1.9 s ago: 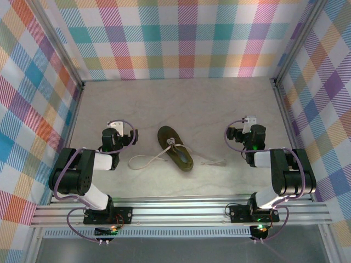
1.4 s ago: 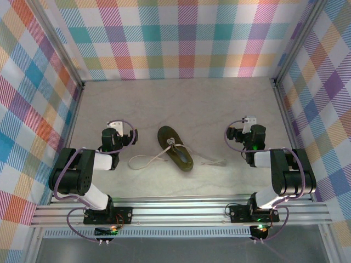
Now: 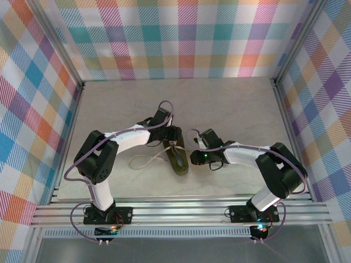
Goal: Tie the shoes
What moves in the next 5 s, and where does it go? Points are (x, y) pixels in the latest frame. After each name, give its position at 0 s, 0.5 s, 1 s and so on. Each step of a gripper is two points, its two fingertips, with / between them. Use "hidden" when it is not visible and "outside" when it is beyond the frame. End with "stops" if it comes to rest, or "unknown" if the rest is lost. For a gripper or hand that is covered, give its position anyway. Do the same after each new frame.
cream shoelace: (174, 152) (174, 152) (174, 152) (175, 150) (177, 146) (176, 142) (174, 139) stops
robot's left gripper: (168, 134)/(179, 134) (135, 143)/(149, 141) (123, 155)/(137, 153) (134, 157)/(135, 157) (138, 121)/(139, 121) (192, 106)/(196, 107) (154, 105)/(165, 105) (123, 127)/(133, 124) (138, 131)/(144, 130) (163, 144)/(168, 143) (163, 145)/(166, 144)
robot's right gripper: (193, 159)/(197, 158) (204, 152)/(214, 151) (217, 159)/(231, 160) (218, 161)/(228, 162) (220, 157)/(220, 157) (220, 150)/(220, 150) (209, 130)/(209, 130) (161, 115)/(167, 115) (170, 124)/(177, 122) (178, 132)/(183, 131) (178, 132)/(184, 131)

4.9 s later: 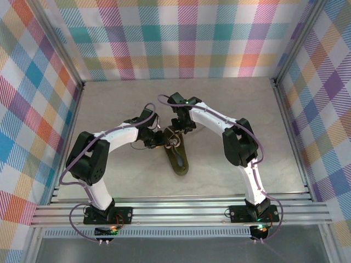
robot's left gripper: (162, 145)/(167, 144) (161, 142)/(161, 142) (160, 143)/(160, 143) (158, 141)/(161, 141) (161, 142)/(161, 142) (156, 137)/(157, 137) (150, 141)/(151, 141) (149, 123)/(152, 122) (152, 125)/(157, 124) (152, 125)/(152, 125) (144, 117)/(145, 117)
robot's right gripper: (178, 132)/(184, 131) (177, 132)/(183, 131) (173, 134)/(181, 132) (171, 134)/(179, 131) (171, 134)/(177, 132) (174, 136)/(180, 134) (173, 136)/(180, 134) (172, 131)/(179, 129) (171, 137)/(178, 136) (169, 134)/(174, 133) (154, 129)/(160, 127)

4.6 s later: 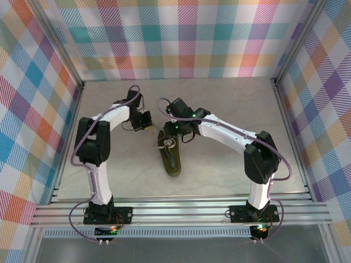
robot's left gripper: (150, 126)/(150, 126) (144, 118)/(145, 118) (145, 120)/(145, 120) (140, 121)/(144, 119) (150, 124)/(154, 129) (162, 130)/(164, 138) (162, 138)/(162, 139) (149, 157)/(149, 157) (155, 163)/(155, 163) (157, 157)/(158, 157) (158, 150)/(158, 150)
robot's right gripper: (167, 133)/(172, 132) (152, 130)/(159, 129) (147, 131)/(152, 130) (157, 132)/(157, 132) (167, 134)/(167, 134) (168, 137)/(168, 137) (168, 136)/(173, 132) (173, 128)/(178, 126) (173, 131)/(178, 130) (173, 132)/(178, 132) (168, 134)/(174, 133)

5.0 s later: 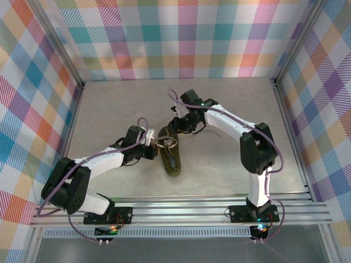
robot's left gripper: (158, 150)/(158, 150) (160, 150)/(160, 150) (161, 146)/(161, 146) (161, 146)/(161, 146) (149, 138)/(158, 141) (156, 137)/(163, 142) (166, 133)/(170, 136) (167, 131)/(171, 135) (170, 133)/(170, 133) (157, 128)/(157, 128) (153, 128)/(153, 128)
robot's right gripper: (169, 134)/(174, 133) (162, 135)/(168, 136) (159, 137)/(164, 137) (158, 140)/(159, 140) (166, 131)/(166, 131) (170, 123)/(170, 123) (170, 123)/(170, 123) (169, 120)/(169, 120) (167, 122)/(168, 122) (188, 130)/(196, 124) (180, 137)/(185, 129)

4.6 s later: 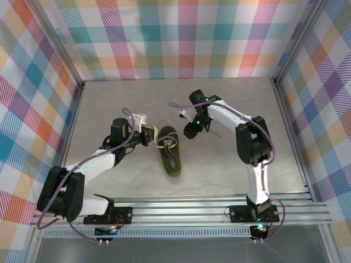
cream shoelace: (171, 139) (169, 138) (167, 137) (166, 140) (166, 145) stops
robot's left gripper: (157, 130)/(157, 130) (151, 127)/(151, 127) (135, 117)/(135, 117) (114, 137)/(114, 137) (105, 160)/(105, 160) (101, 163)/(101, 163) (98, 162)/(98, 161) (97, 160)/(103, 152) (107, 141)/(119, 138) (70, 142)/(84, 134) (74, 120)/(85, 115)
robot's right gripper: (188, 136)/(195, 129) (181, 137)/(185, 130) (195, 132)/(195, 132) (207, 135)/(207, 135) (220, 138)/(220, 138) (222, 144)/(222, 144) (221, 144)/(221, 144) (208, 144)/(214, 140) (204, 143)/(211, 140) (202, 144)/(209, 142) (198, 143)/(205, 140)

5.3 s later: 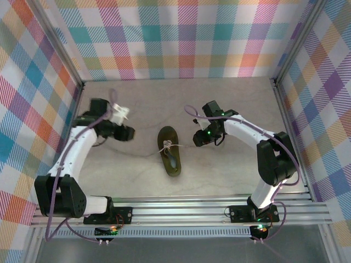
robot's left gripper: (124, 131)/(133, 134) (143, 149)/(147, 158) (151, 153)/(151, 154) (158, 142)/(158, 142) (164, 142)/(164, 143) (152, 142)/(160, 147) (147, 155)/(155, 156) (156, 156)/(161, 157) (161, 156)/(161, 156) (160, 140)/(160, 140) (162, 141)/(163, 141)
robot's right gripper: (196, 143)/(203, 140) (197, 144)/(203, 141) (199, 145)/(206, 142) (203, 145)/(210, 143) (192, 143)/(198, 141) (184, 144)/(190, 142) (185, 143)/(190, 142) (184, 143)/(190, 142) (186, 142)/(192, 141) (209, 140)/(217, 140) (220, 149)/(228, 149)

